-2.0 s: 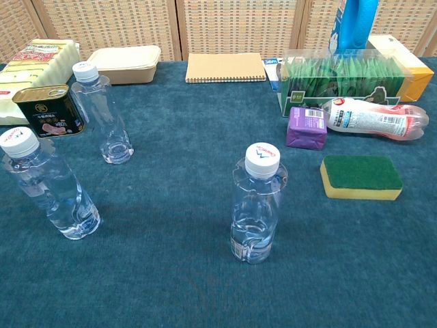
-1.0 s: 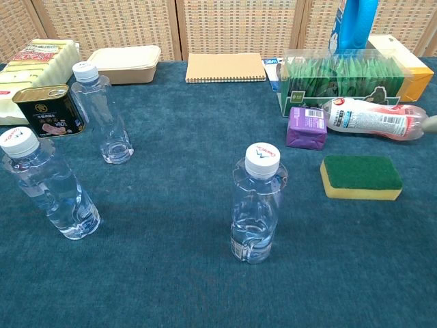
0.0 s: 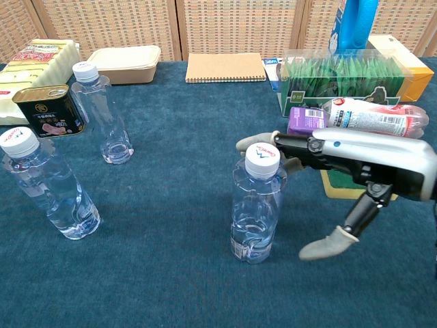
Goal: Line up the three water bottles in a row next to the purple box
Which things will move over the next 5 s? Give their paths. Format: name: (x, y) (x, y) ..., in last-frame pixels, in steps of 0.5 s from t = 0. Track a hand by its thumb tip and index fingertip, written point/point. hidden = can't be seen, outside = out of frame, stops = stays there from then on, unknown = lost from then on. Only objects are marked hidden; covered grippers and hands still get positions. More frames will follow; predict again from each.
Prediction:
clear water bottle with white cap: (257, 206) (270, 210) (276, 169) (281, 138) (294, 133) (305, 135) (311, 133) stops
clear water bottle with white cap: (51, 185) (51, 185) (51, 185) (51, 185) (51, 185) (51, 185) (51, 185) (51, 185) (51, 185) (53, 184) (62, 177)
left robot hand: outside outside outside outside outside outside outside outside outside (11, 186)/(27, 116) (64, 194)/(85, 148)
right robot hand: (300, 256)/(237, 146) (260, 233)/(238, 186) (260, 187)/(251, 149) (265, 151)/(262, 117) (278, 146)/(275, 115) (299, 153)/(278, 110) (336, 135)/(305, 59) (412, 111)/(377, 12) outside outside outside

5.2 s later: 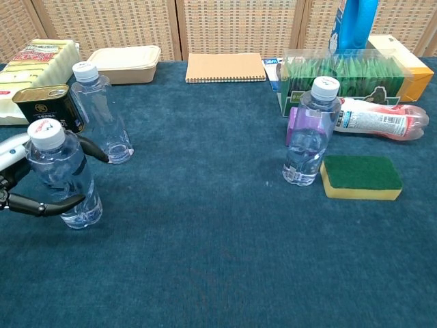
clear water bottle with white cap: (66, 175) (97, 131) (184, 102) (234, 115) (245, 126) (248, 134) (245, 137) stops
left robot hand: (85, 197)/(108, 161) (121, 146)/(128, 135) (205, 115)/(208, 94) (253, 128)/(249, 105) (264, 139)/(259, 106) (268, 149)/(263, 95) (260, 153)/(256, 77) (234, 134)/(231, 43) (144, 48)/(140, 8) (55, 25)/(44, 2) (55, 76)/(45, 18)

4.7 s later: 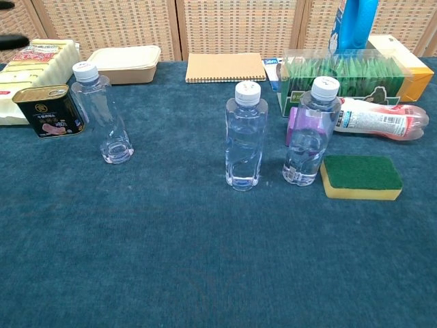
clear water bottle with white cap: (102, 115) (102, 115) (103, 115) (105, 115) (101, 118) (139, 132) (174, 141) (172, 136) (182, 141) (181, 143) (175, 143)
left robot hand: (29, 41)/(14, 4) (70, 91)/(61, 27) (100, 105)/(94, 51) (123, 112)/(124, 73) (124, 116)/(128, 117) (164, 134)/(171, 144) (202, 141)/(206, 153) (198, 137)/(202, 147) (207, 143)/(211, 152) (210, 159)/(211, 118) (202, 165)/(198, 100)

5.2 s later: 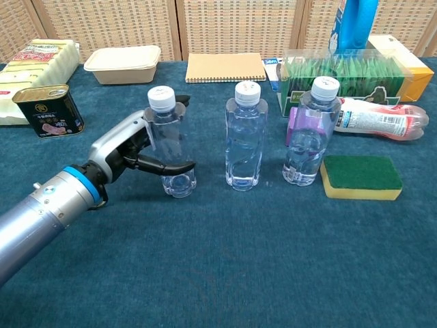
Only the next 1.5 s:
clear water bottle with white cap: (171, 143) (160, 141) (166, 147) (165, 146)
left robot hand: (195, 164)/(190, 97) (141, 130)/(137, 56) (83, 88)/(85, 5) outside

